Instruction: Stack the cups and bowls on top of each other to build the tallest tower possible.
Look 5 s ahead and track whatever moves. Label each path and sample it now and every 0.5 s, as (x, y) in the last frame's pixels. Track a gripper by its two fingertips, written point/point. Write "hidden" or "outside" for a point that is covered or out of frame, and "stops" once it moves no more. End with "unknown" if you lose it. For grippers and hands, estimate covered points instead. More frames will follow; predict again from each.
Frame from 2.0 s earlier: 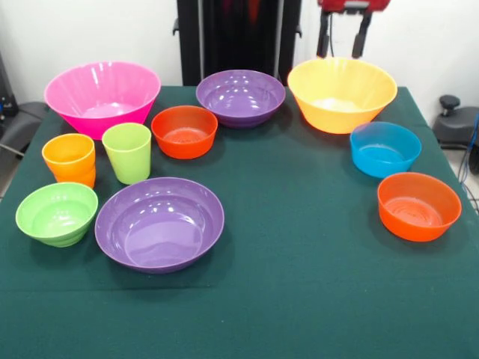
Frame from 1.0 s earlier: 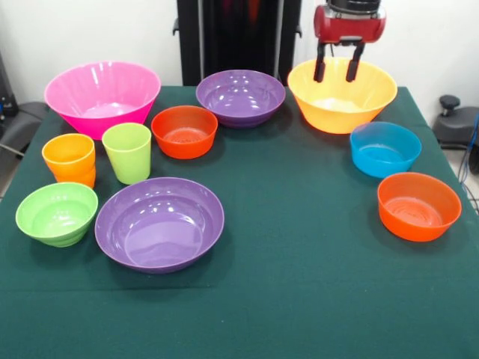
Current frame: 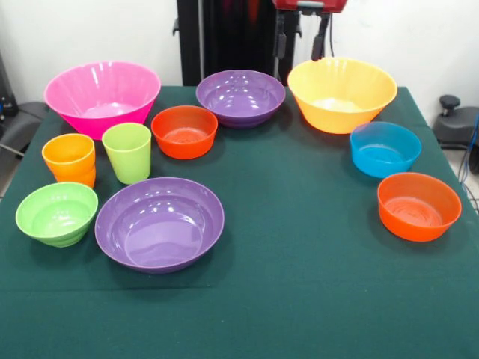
gripper: (313, 60)/(286, 58) (321, 62)/(295, 61) (322, 72)/(297, 71) (319, 76)/(293, 75) (326, 75)/(301, 75) (330, 85)/(305, 85) (322, 93)/(298, 93) (314, 107)/(291, 108) (324, 131)/(301, 132) (324, 133)/(303, 135) (322, 131)/(300, 132)

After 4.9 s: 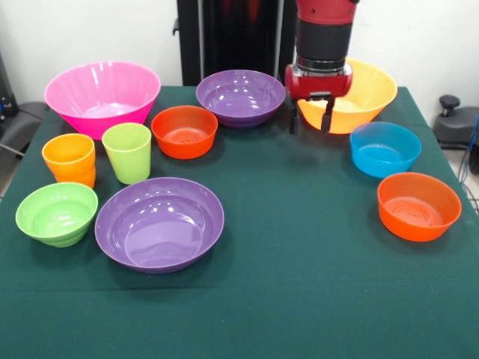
gripper: (322, 132)/(299, 133) (323, 125)/(299, 125) (318, 132)/(293, 132) (310, 140)/(283, 139) (300, 139)/(274, 138) (318, 137)/(292, 137) (330, 134)/(303, 135) (316, 92)/(287, 93) (334, 46)/(305, 47) (369, 34)/(343, 36) (355, 53)/(329, 55)

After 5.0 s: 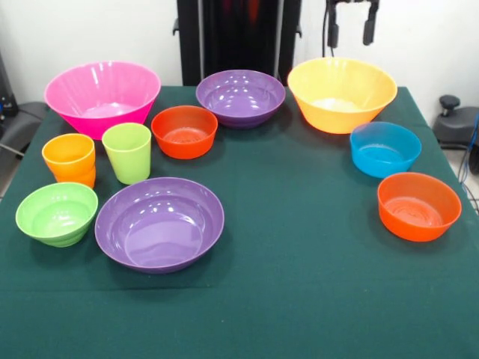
gripper: (363, 48)/(337, 50) (336, 57)/(311, 58) (315, 55)/(290, 56) (316, 63)/(292, 64) (316, 70)/(293, 72) (313, 73)/(291, 75) (307, 80)/(286, 81) stops

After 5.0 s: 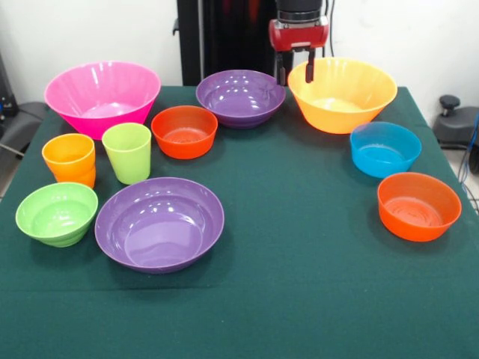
large yellow bowl: (342, 95) (342, 95) (342, 95) (342, 95) (342, 95) (344, 94) (344, 94) (342, 92) (334, 98) (329, 102) (329, 102)
gripper: (307, 81)/(287, 83) (307, 81)/(287, 83) (307, 81)/(286, 83) (306, 80)/(285, 82) (305, 80)/(286, 82) (294, 82)/(294, 82) (294, 82)/(294, 82) (303, 69)/(303, 69) (310, 44)/(310, 44) (322, 40)/(322, 40) (329, 68)/(329, 68)

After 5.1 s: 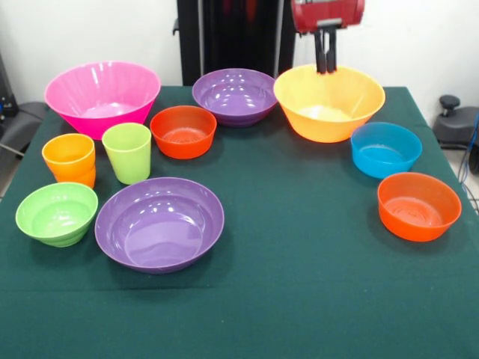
gripper: (328, 81)/(328, 81) (323, 95)/(320, 95) (334, 94)/(309, 98) (336, 85)/(310, 88) (313, 76)/(285, 78) (298, 90)/(270, 92) (317, 109)/(291, 112) (332, 117)/(307, 122) (328, 120)/(305, 125) (325, 110)/(302, 115) (329, 99)/(308, 104)

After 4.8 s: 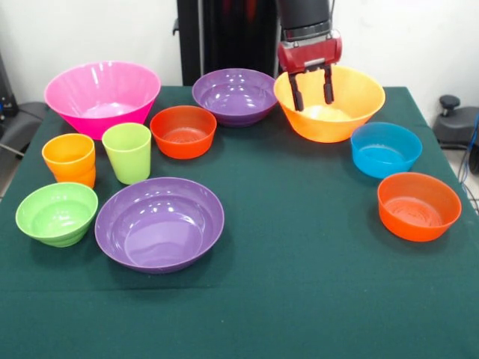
large yellow bowl: (329, 102) (329, 102) (329, 102) (329, 102) (329, 102) (329, 102) (329, 102) (329, 102) (328, 101) (323, 99) (315, 108)
small blue bowl: (386, 150) (386, 150) (386, 150) (386, 150) (386, 150) (386, 150) (386, 150) (386, 150) (387, 150) (393, 153) (410, 159)
gripper: (328, 102)/(306, 108) (332, 100)/(312, 105) (326, 93)/(307, 100) (314, 88)/(295, 96) (329, 85)/(309, 94) (331, 80)/(311, 88) (313, 77)/(292, 82) (305, 93)/(285, 98) (312, 109)/(296, 116) (320, 144)/(305, 153) (309, 153)/(297, 160)

